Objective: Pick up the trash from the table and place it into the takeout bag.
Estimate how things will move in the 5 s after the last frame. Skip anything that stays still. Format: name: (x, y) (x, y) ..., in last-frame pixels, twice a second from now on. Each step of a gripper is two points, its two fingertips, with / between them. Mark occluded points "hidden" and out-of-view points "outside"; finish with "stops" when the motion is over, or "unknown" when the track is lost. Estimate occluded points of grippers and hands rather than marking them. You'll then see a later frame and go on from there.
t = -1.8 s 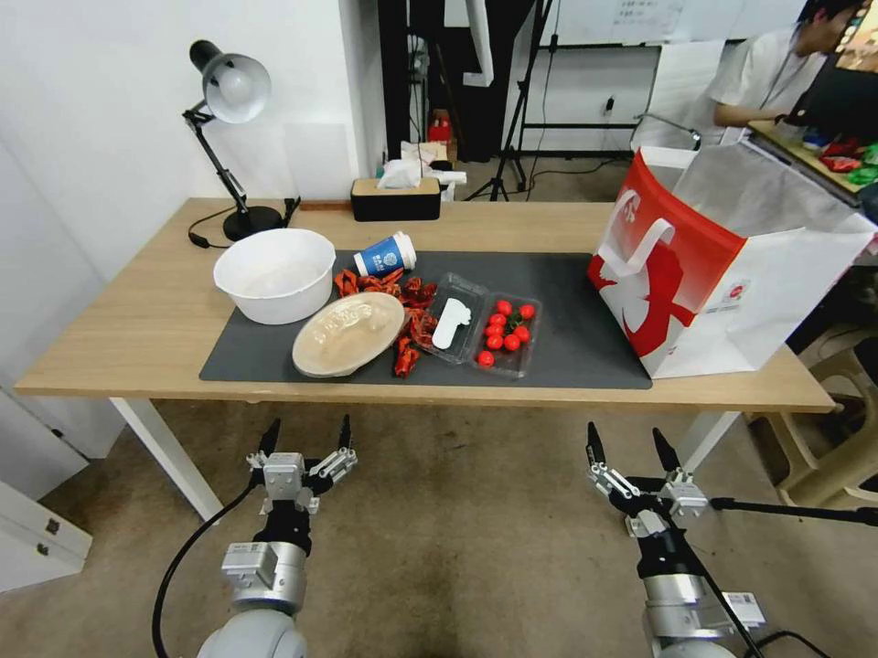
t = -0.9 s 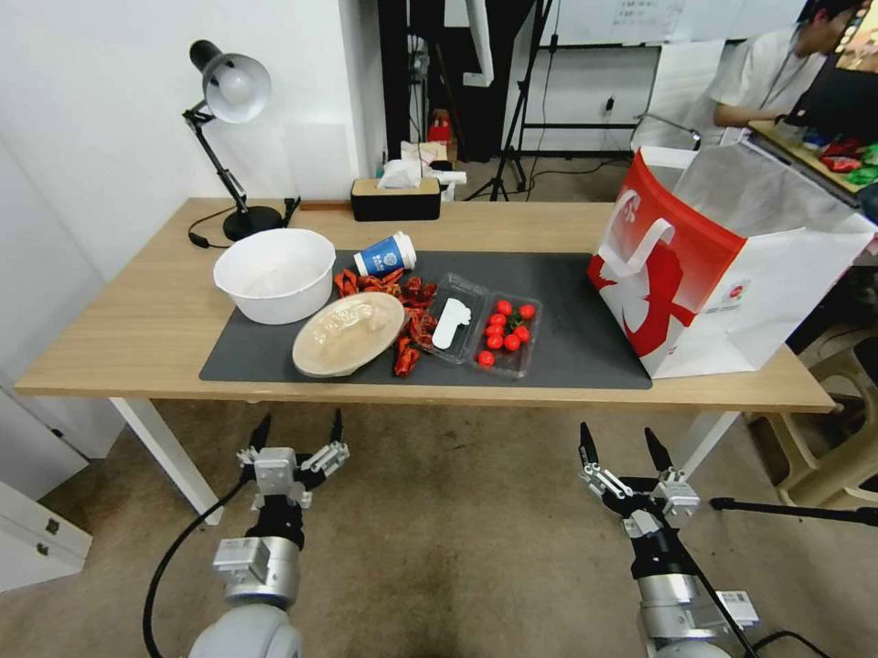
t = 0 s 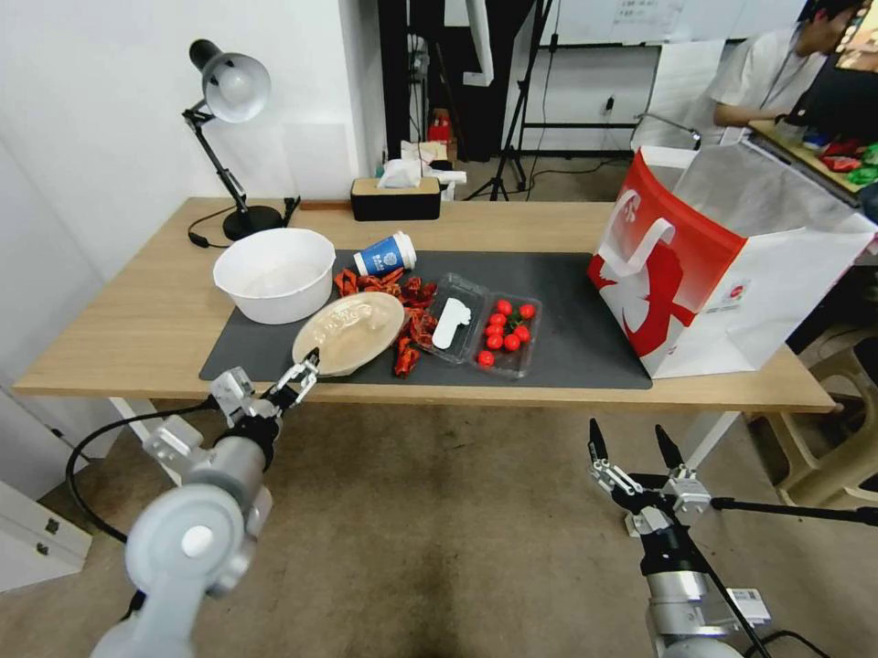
beige oval paper bowl: (348, 334) (348, 334) (348, 334) (349, 323) (351, 304) (397, 199) (551, 118) (726, 121) (742, 174) (752, 206) hidden
robot's left gripper: (279, 385)/(317, 350) (300, 373)/(331, 334) (316, 370)/(338, 339) (323, 363)/(329, 355) (316, 318)/(316, 318) (361, 211)/(361, 211) (516, 134)/(516, 134) (666, 124)/(666, 124) (662, 136)/(682, 146) (573, 156)/(628, 177) (429, 237)/(485, 255)

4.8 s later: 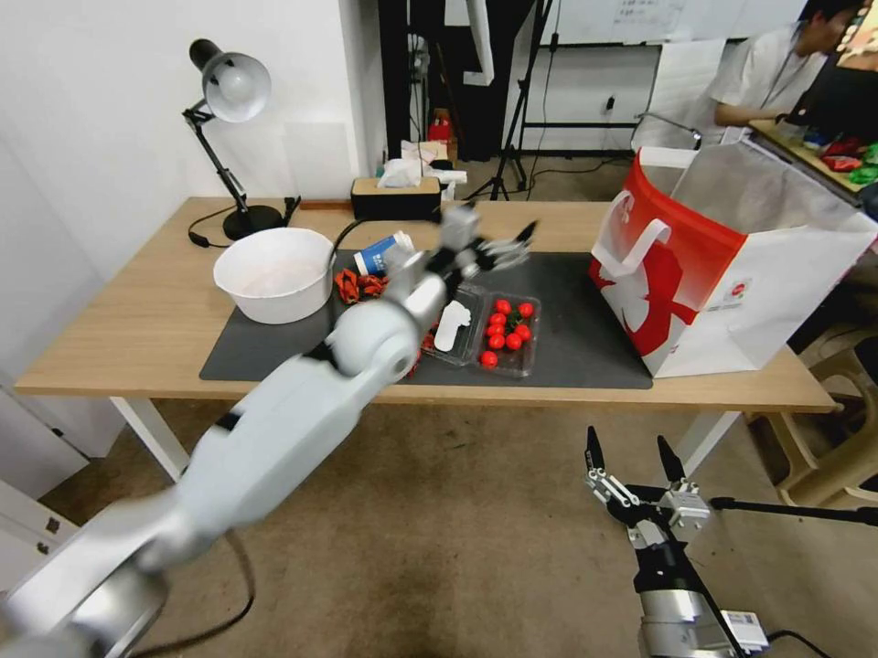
robot's left gripper: (485, 198)/(543, 218) (343, 294)/(400, 307) (261, 380)/(326, 386) (268, 400)/(332, 405) (274, 400)/(338, 406) (274, 403)/(337, 409) (277, 391)/(340, 398) (287, 273)/(349, 290) (277, 194)/(333, 222) (360, 188)/(398, 223) (378, 205)/(404, 243)
robot's right gripper: (662, 436)/(595, 427) (653, 435)/(586, 428) (657, 431)/(589, 426) (652, 428)/(585, 425) (649, 432)/(582, 430) (651, 430)/(583, 427) (653, 428)/(586, 425) (653, 427)/(585, 425) (632, 414)/(566, 417) (649, 417)/(582, 417) (652, 422)/(586, 421)

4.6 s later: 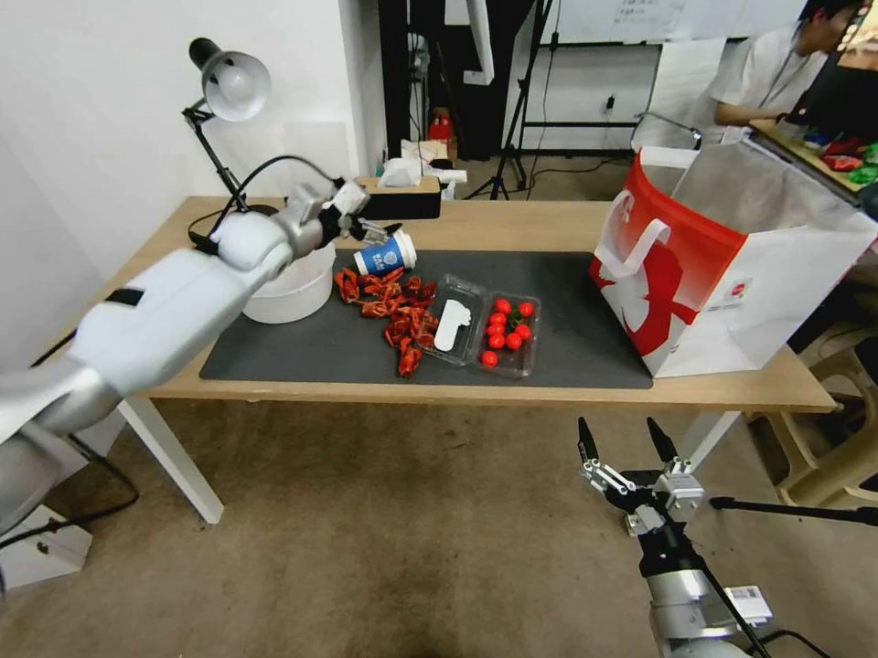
blue and white paper cup: (386, 256) (386, 256) (386, 256) (386, 256) (399, 238) (482, 153) (667, 104) (730, 164) hidden hidden hidden
robot's left gripper: (367, 187)/(402, 223) (376, 207)/(401, 244) (365, 224)/(388, 260) (369, 238)/(388, 268) (380, 244)/(389, 258) (485, 126)/(490, 131) (689, 115)/(697, 118) (707, 183)/(715, 187) (681, 170)/(717, 192) (564, 147)/(619, 177) (406, 219)/(459, 242)

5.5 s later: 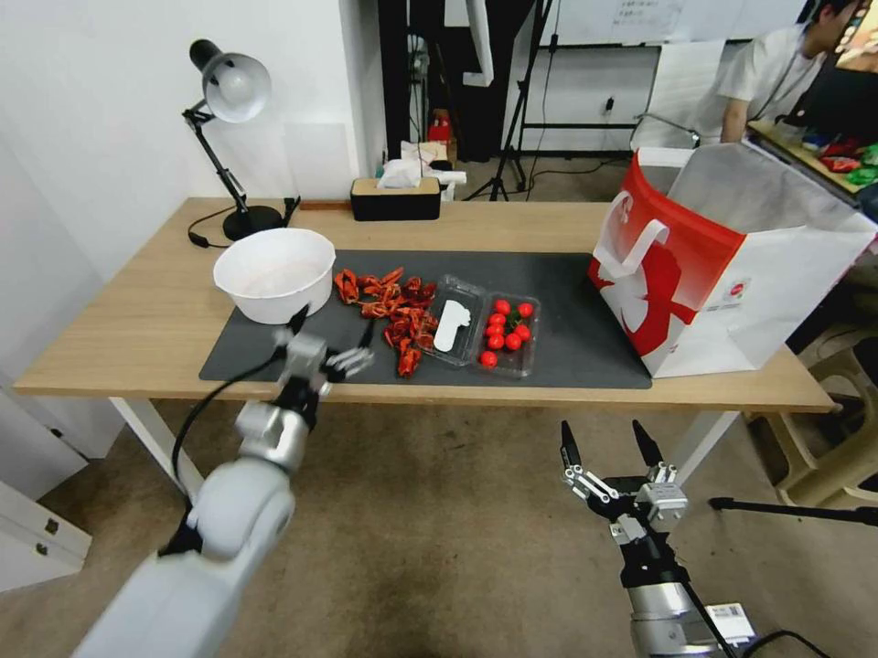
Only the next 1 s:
robot's left gripper: (308, 308)/(370, 323) (253, 425)/(319, 424) (266, 409)/(331, 406)

